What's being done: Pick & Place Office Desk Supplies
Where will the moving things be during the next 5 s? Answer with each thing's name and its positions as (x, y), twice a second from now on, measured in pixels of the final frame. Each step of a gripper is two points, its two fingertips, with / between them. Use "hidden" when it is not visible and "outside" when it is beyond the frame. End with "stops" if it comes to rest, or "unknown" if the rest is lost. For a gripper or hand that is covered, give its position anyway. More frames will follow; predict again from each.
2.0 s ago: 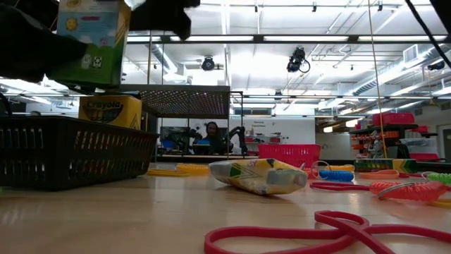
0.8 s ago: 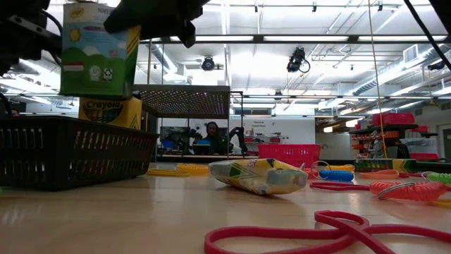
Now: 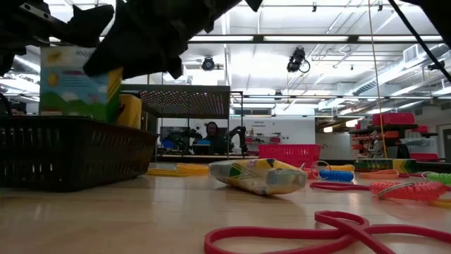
Crayola crayon box: (80, 95) (91, 128) (94, 132) stops
robot's left gripper: (115, 9)/outside (116, 9)/outside (116, 9)/outside (131, 42)/(77, 9) (170, 55)/(141, 34) (182, 60)/(163, 43) (180, 57)/(157, 39) (180, 56)/(156, 37) stops
robot's right gripper: (89, 69)/(96, 75) (89, 73)/(107, 85) (89, 56)/(109, 70) (150, 45)/(161, 55) (177, 22)/(185, 35) (305, 86)/(302, 80) (341, 143)/(342, 136) (364, 163)/(369, 158) (369, 159)/(373, 153) (377, 158)/(379, 151) (370, 161)/(373, 153)

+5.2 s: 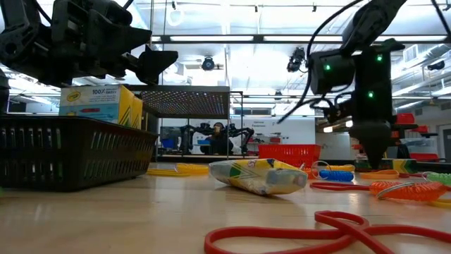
Crayola crayon box: (385, 166) (365, 160) (344, 154) (320, 143) (279, 113) (240, 73) (214, 38) (205, 25) (199, 19) (194, 14) (190, 7)
robot's left gripper: (179, 56)/(153, 37) (179, 57)/(153, 39) (179, 57)/(153, 39) (179, 59)/(153, 42) (170, 63)/(133, 44) (168, 52)/(127, 29) (180, 47)/(134, 27) (196, 31)/(157, 8) (198, 34)/(164, 14) (195, 27)/(185, 21) (194, 29)/(183, 22)
robot's right gripper: (375, 169)/(377, 161) (378, 171)/(378, 167) (364, 164)/(364, 164) (313, 116)/(313, 116) (280, 85)/(280, 85) (244, 29)/(244, 29) outside outside outside outside outside

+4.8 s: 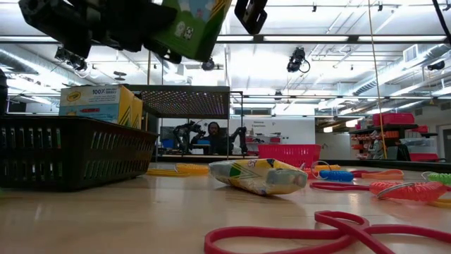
Crayola crayon box: (191, 11) (189, 0) hidden (135, 0) (122, 18) (123, 27) (122, 29) (122, 32) (115, 23) (98, 30) (88, 57)
robot's left gripper: (193, 30)/(182, 22) outside outside (135, 16)/(122, 5) (118, 34)/(105, 23) (120, 42)/(108, 32) (121, 45)/(109, 36) (121, 45)/(109, 36) (113, 41)/(51, 7) (109, 48)/(38, 13) (110, 30)/outside
robot's right gripper: outside outside outside outside outside/(194, 13) outside/(170, 11) outside/(138, 15) (124, 12)/(130, 21) (120, 2)/(127, 12) outside (100, 35)/(107, 45)

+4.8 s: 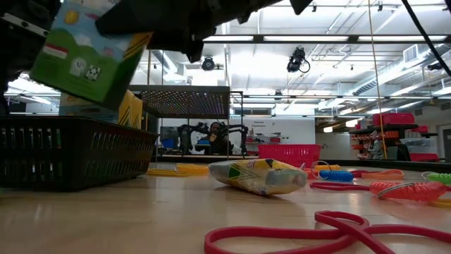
Crayola crayon box: (92, 52) (83, 65) (68, 107) (66, 127) stops
crumpled taped yellow crayon pack: (258, 176) (258, 176) (258, 176) (258, 176) (258, 176) (258, 176) (256, 174) (220, 145) (174, 97) (96, 8) (60, 45)
robot's right gripper: (100, 23)/(108, 34) (93, 48)/(100, 57) (101, 71)/(109, 78) (95, 62)/(109, 75) (174, 61)/(182, 75) (234, 113)/(242, 126) (244, 168)/(257, 177) (244, 180)/(245, 181) (170, 90)/(172, 93) outside/(82, 3) (57, 50)/(60, 55)

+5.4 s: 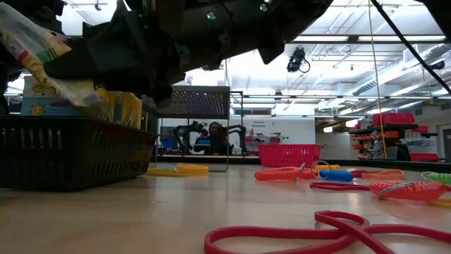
crumpled taped yellow crayon pack: (52, 62) (46, 78) (44, 151) stops
orange spiral keychain: (279, 174) (279, 174) (279, 174) (279, 174) (279, 174) (279, 174) (279, 174) (279, 174) (279, 174) (285, 174) (275, 152)
robot's left gripper: (114, 26)/outside (114, 27)/outside (114, 27)/outside (117, 28)/outside (125, 34)/(73, 8) (125, 32)/(74, 6) (125, 33)/(74, 6) (129, 50)/(79, 24) (155, 62)/(120, 45) (167, 59)/(138, 41) (178, 56)/(154, 38)
robot's right gripper: (56, 70)/(59, 74) (56, 74)/(69, 87) (42, 57)/(62, 78) (103, 112)/(115, 113) (97, 81)/(109, 83) (83, 74)/(95, 78) (133, 100)/(138, 94) (277, 114)/(272, 112) (277, 139)/(269, 142) (291, 184)/(283, 181) (274, 162)/(274, 162)

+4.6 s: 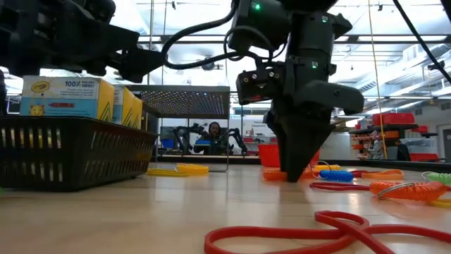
orange spiral keychain: (287, 174) (272, 146) (292, 126) hidden hidden hidden hidden hidden hidden hidden hidden
orange spiral keychain: (298, 171) (298, 171) (298, 171) (298, 171) (298, 171) (298, 171) (298, 171) (299, 171) (289, 155) (280, 132) (290, 129)
robot's left gripper: (170, 57)/(142, 39) (178, 57)/(155, 40) (178, 55)/(153, 38) (178, 58)/(152, 41) (177, 59)/(152, 42) (177, 59)/(150, 43) (176, 55)/(147, 37) stops
robot's right gripper: (290, 185)/(285, 182) (273, 148)/(273, 148) (293, 127)/(293, 127) (294, 133)/(294, 133) (291, 141)/(293, 139) (283, 125)/(284, 127) (288, 133)/(285, 136) (305, 170)/(302, 170) (301, 174)/(301, 173) (283, 125)/(283, 124) (296, 127)/(296, 127)

